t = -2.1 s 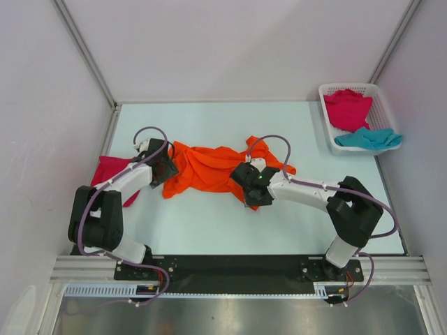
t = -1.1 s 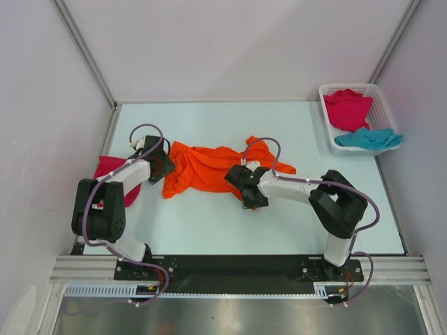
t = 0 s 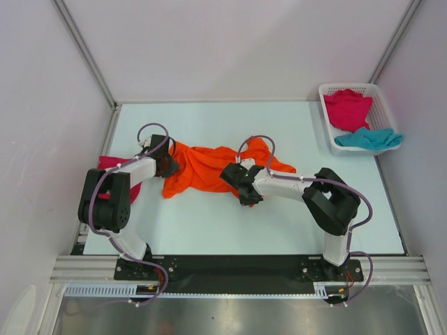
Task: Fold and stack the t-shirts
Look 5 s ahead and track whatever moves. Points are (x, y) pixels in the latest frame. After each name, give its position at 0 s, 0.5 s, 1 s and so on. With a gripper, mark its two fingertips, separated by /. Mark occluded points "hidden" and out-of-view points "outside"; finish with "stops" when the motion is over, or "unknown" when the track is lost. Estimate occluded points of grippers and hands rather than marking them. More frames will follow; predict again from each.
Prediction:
orange t-shirt: (223, 170) (221, 167) (220, 157) (219, 157) (226, 133) (225, 100) (224, 108) (232, 140) (236, 160) (236, 166) (236, 172)
robot's left gripper: (174, 171)/(175, 170) (172, 157)/(172, 157) (144, 127)/(144, 127) (112, 118)/(113, 118) (150, 78)/(150, 78) (127, 41)/(127, 41) (154, 136)/(154, 136) (157, 158)/(157, 158) (158, 172)/(160, 171) (154, 171)/(156, 170) (155, 169)/(157, 168)
robot's right gripper: (252, 202)/(252, 202) (264, 193)/(264, 193) (312, 150)/(312, 150) (352, 126)/(352, 126) (325, 80)/(325, 80) (359, 50)/(359, 50) (324, 154)/(324, 154) (326, 176)/(326, 176) (322, 195)/(322, 195) (322, 196)/(328, 198) (310, 187)/(326, 191)

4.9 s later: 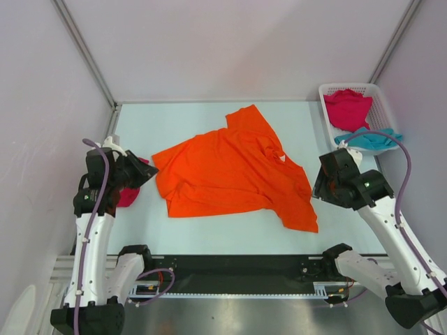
orange t-shirt: (236, 172) (236, 172) (236, 172) (236, 172) (237, 171) (240, 170) (252, 166) (257, 165) stops
robot's left gripper: (155, 171)/(157, 169) (159, 172)/(161, 171) (159, 177)/(161, 175) (161, 179)/(163, 177) (161, 177)/(163, 176) (161, 176)/(163, 175) (161, 179)/(163, 177) (173, 188)/(175, 186) (184, 182)/(188, 180) (175, 176)/(182, 171) (185, 183)/(193, 179)
robot's right gripper: (316, 194)/(332, 199) (272, 143)/(284, 146) (269, 138)/(280, 140) (276, 138)/(286, 141) (275, 138)/(275, 138) (294, 131)/(294, 131) (306, 129)/(310, 130) (295, 103)/(302, 105) (274, 147)/(282, 148) (272, 175)/(280, 176) (276, 176)/(284, 177)

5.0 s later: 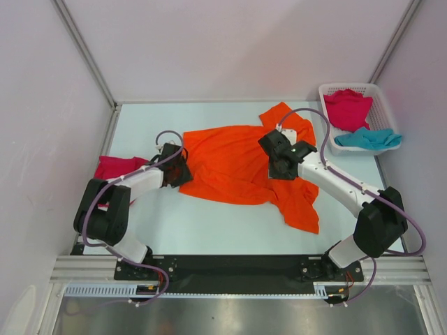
orange t-shirt: (257, 165) (257, 165) (258, 163) (255, 166) (252, 169) (248, 172) stops
robot's left gripper: (183, 182)/(191, 179) (192, 180)/(192, 180) (183, 175)/(183, 175) (176, 201)/(176, 201) (175, 205)/(175, 205) (172, 207)/(172, 207) (170, 214)/(178, 207) (169, 212)/(181, 202) (176, 213)/(188, 203) (169, 209)/(180, 198) (168, 213)/(179, 202)
robot's right gripper: (275, 176)/(284, 176) (277, 177)/(285, 178) (281, 187)/(290, 188) (289, 204)/(301, 207) (298, 213)/(311, 217) (304, 216)/(317, 220) (304, 216)/(318, 221) (304, 218)/(319, 223) (295, 226)/(309, 231) (291, 229)/(306, 234) (291, 230)/(306, 234)

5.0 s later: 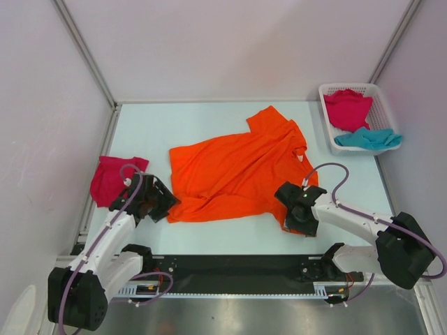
robot's left gripper: (168, 213)/(179, 202) (170, 219)/(180, 209) (174, 217)/(179, 212) (177, 213)/(179, 211) (177, 213)/(179, 211) (177, 212)/(179, 210) (177, 212)/(179, 210) (179, 210)/(181, 208) (182, 212)/(183, 210) (178, 207)/(179, 206) (176, 210)/(177, 209)
robot's right gripper: (291, 230)/(306, 234) (291, 229)/(304, 233) (291, 229)/(301, 232) (294, 229)/(294, 229) (281, 222)/(293, 225) (275, 225)/(285, 226) (275, 227)/(286, 229) (279, 230)/(289, 231) (286, 232)/(286, 232) (294, 241)/(294, 241) (290, 240)/(290, 240)

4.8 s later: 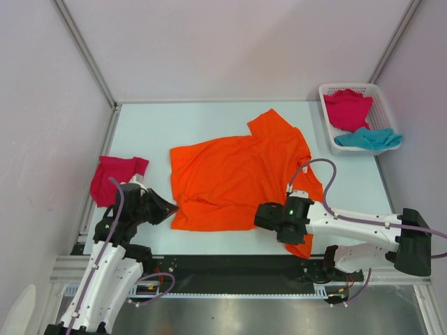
orange t-shirt: (247, 181) (247, 181) (247, 181) (247, 181) (247, 181) (247, 181) (248, 181) (247, 181) (249, 171) (250, 167) (250, 167)
robot's left gripper: (176, 209)/(177, 208) (177, 223)/(180, 219) (171, 227)/(179, 220) (165, 225)/(173, 218) (170, 223)/(176, 217) (176, 227)/(180, 223) (180, 216)/(180, 216) (174, 209)/(174, 209) (167, 195)/(167, 195) (167, 176)/(167, 176) (167, 176)/(172, 171)
robot's right gripper: (290, 240)/(290, 240) (290, 241)/(290, 241) (289, 238)/(289, 238) (290, 237)/(290, 237) (290, 237)/(290, 237) (290, 237)/(290, 237) (290, 237)/(290, 237) (288, 236)/(288, 236) (299, 197)/(299, 197) (290, 177)/(290, 177) (287, 168)/(290, 168)

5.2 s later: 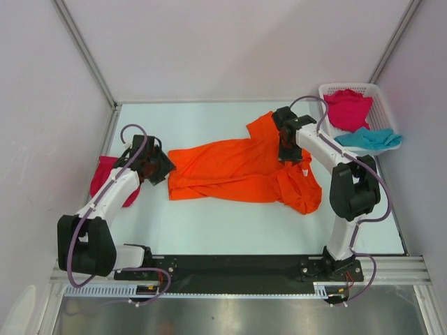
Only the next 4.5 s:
robot's left gripper: (164, 177)/(174, 168) (164, 179)/(175, 169) (169, 189)/(180, 180) (168, 189)/(180, 179) (169, 188)/(180, 179) (169, 188)/(180, 179) (168, 188)/(180, 180) (168, 189)/(179, 180) (171, 202)/(182, 194) (174, 203)/(182, 197)
robot's right gripper: (286, 164)/(293, 164) (288, 171)/(297, 171) (294, 199)/(304, 200) (293, 200)/(295, 200) (294, 189)/(294, 189) (311, 169)/(311, 169) (316, 158)/(316, 158) (311, 158)/(318, 158) (294, 146)/(304, 147) (292, 170)/(302, 169)

